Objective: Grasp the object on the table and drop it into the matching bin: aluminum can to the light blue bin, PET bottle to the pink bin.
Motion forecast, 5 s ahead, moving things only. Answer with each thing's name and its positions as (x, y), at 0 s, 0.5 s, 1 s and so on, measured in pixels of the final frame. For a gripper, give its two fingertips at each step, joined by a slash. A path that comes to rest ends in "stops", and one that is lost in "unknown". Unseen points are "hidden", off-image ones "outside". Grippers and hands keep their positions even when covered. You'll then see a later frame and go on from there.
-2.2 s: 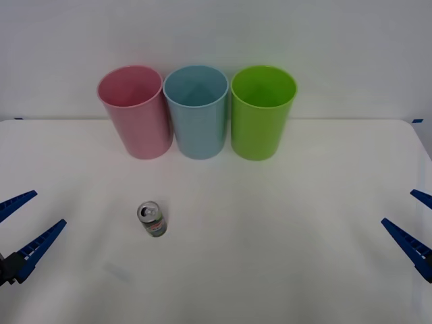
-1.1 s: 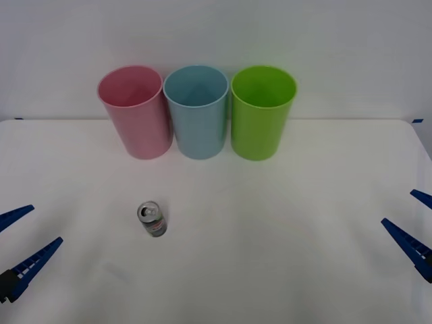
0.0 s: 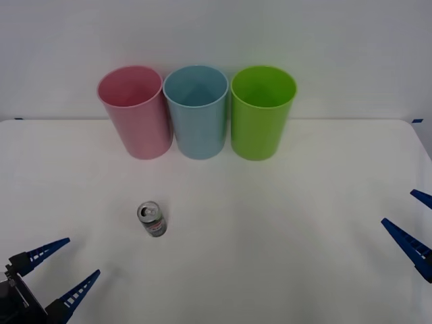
aluminum soda can: (152, 219) (152, 219) (152, 219) (152, 219) (152, 219) (152, 219) (152, 219) (152, 219) (151, 218) (141, 217) (121, 206)
robot's left gripper: (98, 271)/(71, 242) (116, 266)/(87, 240) (131, 255)/(101, 231) (145, 244)/(114, 222) (156, 236)/(128, 213) (168, 228)/(141, 206) (176, 225)/(149, 201) (177, 225)/(151, 201) (167, 216)/(159, 209) (154, 214)/(152, 212) (139, 204)/(137, 202)

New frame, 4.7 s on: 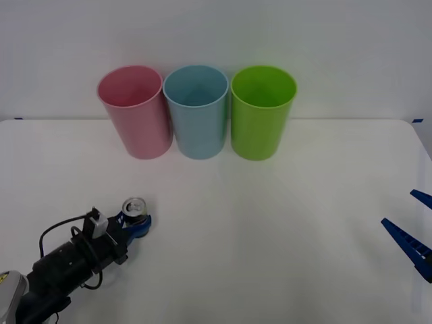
aluminum soda can: (136, 216) (113, 201) (107, 169) (103, 135) (101, 102) (120, 80) (140, 57) (159, 39) (177, 30) (184, 31) hidden
robot's left gripper: (149, 213)/(147, 211) (129, 197)/(127, 196) (101, 173)/(99, 172) (102, 134)/(100, 133) (114, 93)/(112, 92) (131, 64)/(128, 63) (149, 48)/(147, 47) (168, 34)/(166, 33) (187, 25)/(184, 24) (194, 27)/(192, 26) (206, 32)/(183, 23)

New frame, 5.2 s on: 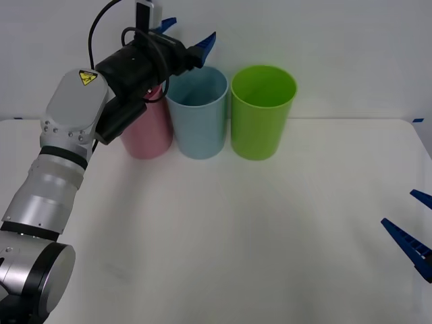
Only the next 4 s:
robot's left gripper: (212, 34)/(177, 21) (213, 37)/(177, 24) (199, 46)/(164, 35) (170, 67)/(137, 56) (134, 101)/(104, 87) (111, 147)/(81, 124) (92, 190)/(66, 158) (76, 212)/(49, 177) (80, 214)/(55, 179)

